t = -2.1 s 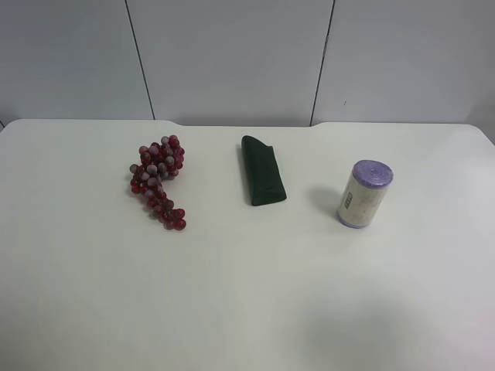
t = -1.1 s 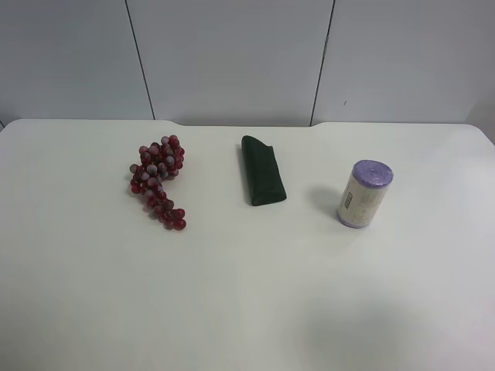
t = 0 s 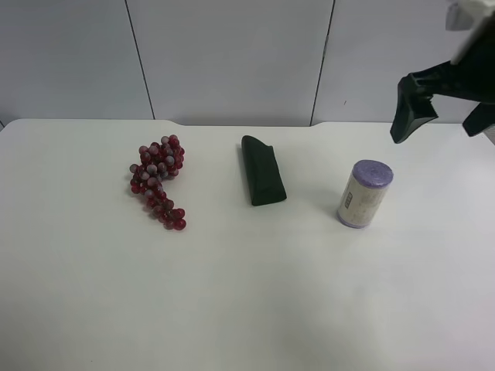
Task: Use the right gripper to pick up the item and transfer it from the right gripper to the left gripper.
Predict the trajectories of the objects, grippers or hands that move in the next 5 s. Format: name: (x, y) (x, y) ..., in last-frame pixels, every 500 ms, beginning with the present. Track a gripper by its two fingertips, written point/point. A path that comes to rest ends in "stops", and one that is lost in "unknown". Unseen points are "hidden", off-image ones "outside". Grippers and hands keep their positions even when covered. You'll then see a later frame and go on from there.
purple roll with cream label: (365, 194) (365, 194) (365, 194) (365, 192) (367, 184) (366, 161) (348, 145) (293, 161) (251, 163) (237, 157) (233, 153)
right gripper: (396, 143)/(469, 136) (368, 174)/(431, 168) (350, 193)/(407, 187) (346, 200)/(395, 195) (349, 189)/(391, 187) (348, 166)/(389, 163) (331, 153)/(374, 146) (278, 173)/(321, 157) (237, 174)/(280, 157) (222, 167)/(267, 151) (217, 163)/(262, 148)

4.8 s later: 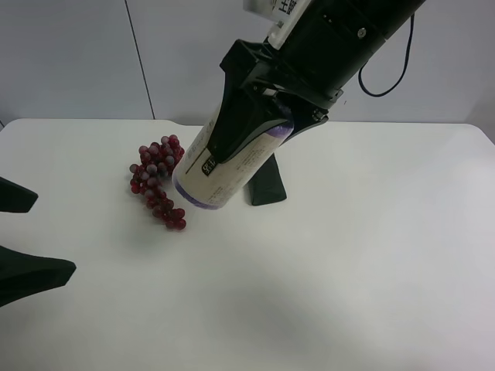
purple roll with cream label: (233, 153) (233, 154) (227, 153) (212, 143) (200, 134) (200, 132) (201, 133) (203, 131) stops
left gripper: (75, 267)/(37, 197) (142, 230)/(107, 157) (200, 209)/(165, 139) (210, 207)/(181, 135) (214, 209)/(187, 132) (214, 186)/(190, 135) (213, 181)/(190, 137) (213, 185)/(190, 139) stops
right gripper: (217, 162)/(262, 148) (217, 163)/(262, 148) (210, 162)/(256, 147) (196, 150)/(244, 138) (182, 139)/(233, 132) (182, 137)/(232, 132) (185, 142)/(237, 134) (198, 157)/(262, 146) (244, 122)/(305, 112) outside outside

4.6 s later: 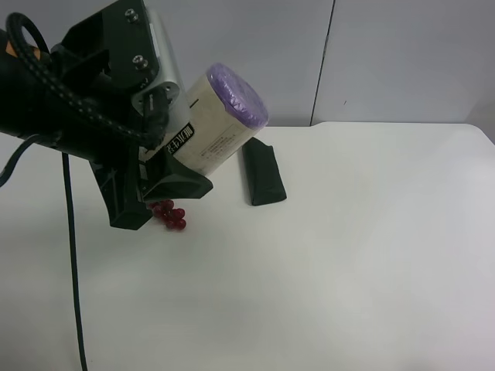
purple roll with cream label: (204, 129) (204, 129) (204, 129) (204, 129) (204, 129) (204, 129) (204, 131) (204, 131) (204, 131) (198, 124) (83, 137)
left gripper: (213, 185)/(190, 139) (213, 185)/(190, 139) (213, 185)/(190, 139) (213, 185)/(190, 139) (213, 185)/(190, 139) (213, 186)/(190, 139) (212, 187)/(190, 141) (212, 188)/(189, 141) (212, 188)/(189, 141) (212, 181)/(182, 136) (108, 177)/(69, 155)
right gripper: outside outside (478, 306)/(493, 236) (479, 287)/(493, 220) (437, 264)/(490, 204) (467, 283)/(493, 217) (484, 314)/(493, 244) (486, 319)/(493, 249) outside outside outside

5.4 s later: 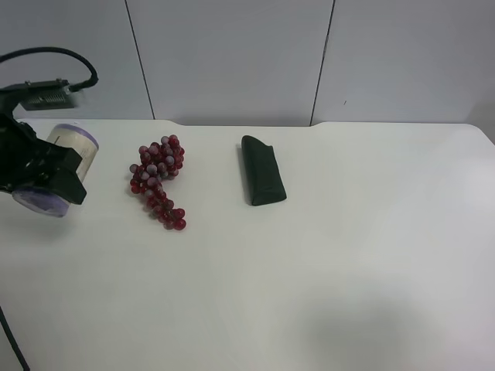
purple roll with cream label: (56, 170) (74, 193) (82, 198) (88, 204) stops
left gripper: (83, 201)/(41, 189) (98, 218)/(53, 214) (105, 222)/(60, 221) (117, 221)/(62, 228) (99, 199)/(39, 205) (64, 167)/(0, 170) outside outside outside outside outside

